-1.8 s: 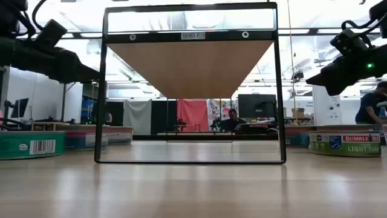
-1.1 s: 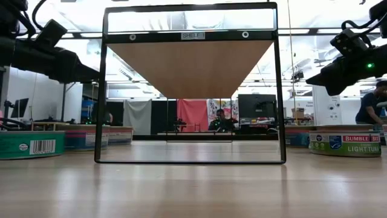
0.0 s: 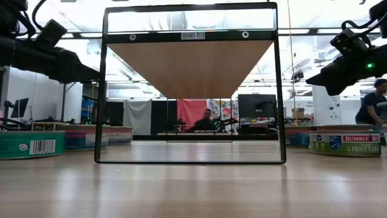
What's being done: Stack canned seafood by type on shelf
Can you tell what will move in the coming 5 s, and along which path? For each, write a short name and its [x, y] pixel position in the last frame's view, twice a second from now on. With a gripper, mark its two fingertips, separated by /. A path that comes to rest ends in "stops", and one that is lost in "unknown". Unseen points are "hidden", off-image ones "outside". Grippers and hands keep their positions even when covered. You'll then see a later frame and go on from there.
robot's left gripper: [94, 72]/[102, 75] [94, 72]/[102, 75] [94, 72]/[102, 75] [94, 72]/[102, 75] [99, 72]/[105, 51] [99, 69]/[104, 46] [98, 53]/[102, 29] [99, 34]/[104, 12] [105, 21]/outside [116, 5]/outside [99, 34]/[115, 18]
robot's right gripper: [304, 93]/[304, 93] [304, 93]/[304, 93] [304, 93]/[304, 93] [304, 93]/[304, 93] [304, 93]/[304, 93] [304, 93]/[304, 93] [301, 88]/[301, 88] [294, 52]/[294, 52] [283, 27]/[283, 27] [278, 7]/[278, 7] outside

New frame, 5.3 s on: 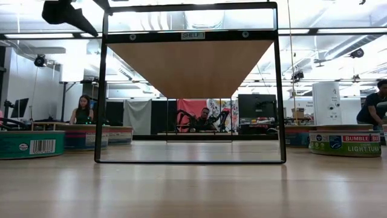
blue and pink seafood can: [83, 138] [83, 138] [83, 138] [83, 138] [83, 138] [83, 138] [82, 138] [76, 134] [70, 129] [65, 126] [65, 126]
robot's left gripper: [98, 36]/[111, 17] [45, 53]/[64, 40] [64, 84]/[86, 74] [79, 107]/[97, 97] [73, 111]/[74, 110] [70, 119]/[70, 119] [60, 125]/[60, 125] [55, 127]/[55, 127] [51, 132]/[51, 132] [43, 138]/[43, 138] [48, 121]/[48, 121]
robot's right gripper: [253, 1]/[253, 1] [248, 24]/[248, 24] stops

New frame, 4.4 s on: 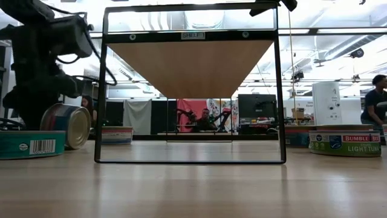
blue and pink seafood can: [65, 126] [65, 126] [64, 127] [64, 127] [64, 127] [64, 127] [62, 127] [60, 126] [72, 82] [153, 35] [169, 40]
robot's left gripper: [41, 139]/[41, 139] [45, 128]/[45, 128] [55, 87]/[55, 87] [59, 86]/[75, 84] [51, 96]/[84, 98] [50, 103]/[83, 105] [48, 115]/[80, 116] [56, 115]/[75, 116] [76, 69]/[86, 69] [152, 27]/[150, 30] [169, 37]/[168, 40]

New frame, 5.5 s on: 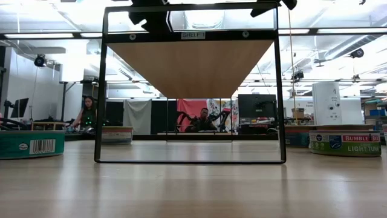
robot's left gripper: [176, 44]/[175, 47] [176, 46]/[177, 49] [178, 46]/[178, 48] [178, 46]/[178, 49] [178, 47]/[178, 47] [174, 48]/[176, 46] [175, 24]/[178, 16] [180, 33]/[180, 33] [178, 49]/[178, 49] [176, 61]/[176, 61] [179, 62]/[179, 62]

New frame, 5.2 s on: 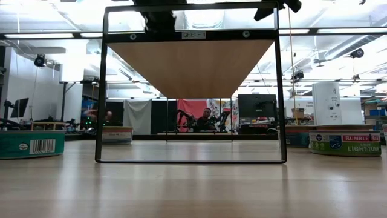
robot's left gripper: [178, 51]/[178, 51] outside outside outside outside outside outside outside outside outside outside
robot's right gripper: [254, 27]/[254, 27] [274, 43]/[274, 43] [309, 60]/[309, 60] [330, 54]/[330, 55] [352, 68]/[352, 68] [337, 104]/[337, 104] [317, 106]/[318, 107] [312, 105]/[316, 107] [316, 108]/[321, 111] [331, 98]/[333, 100] [355, 131]/[355, 131]

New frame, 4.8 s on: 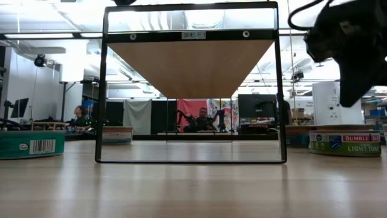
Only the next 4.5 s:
green Bumble Bee tuna can: [345, 144] [345, 144] [352, 144] [358, 145] [364, 145] [366, 145] [368, 145] [369, 145] [369, 133] [370, 125]
robot's right gripper: [345, 119]/[345, 120] [359, 132]/[359, 132] [360, 146]/[360, 146] [370, 133]/[371, 133] [375, 133]/[376, 133] [374, 136]/[374, 136] [374, 146]/[374, 146] [376, 147]/[376, 147] [386, 160]/[386, 160] [384, 160]/[385, 160]

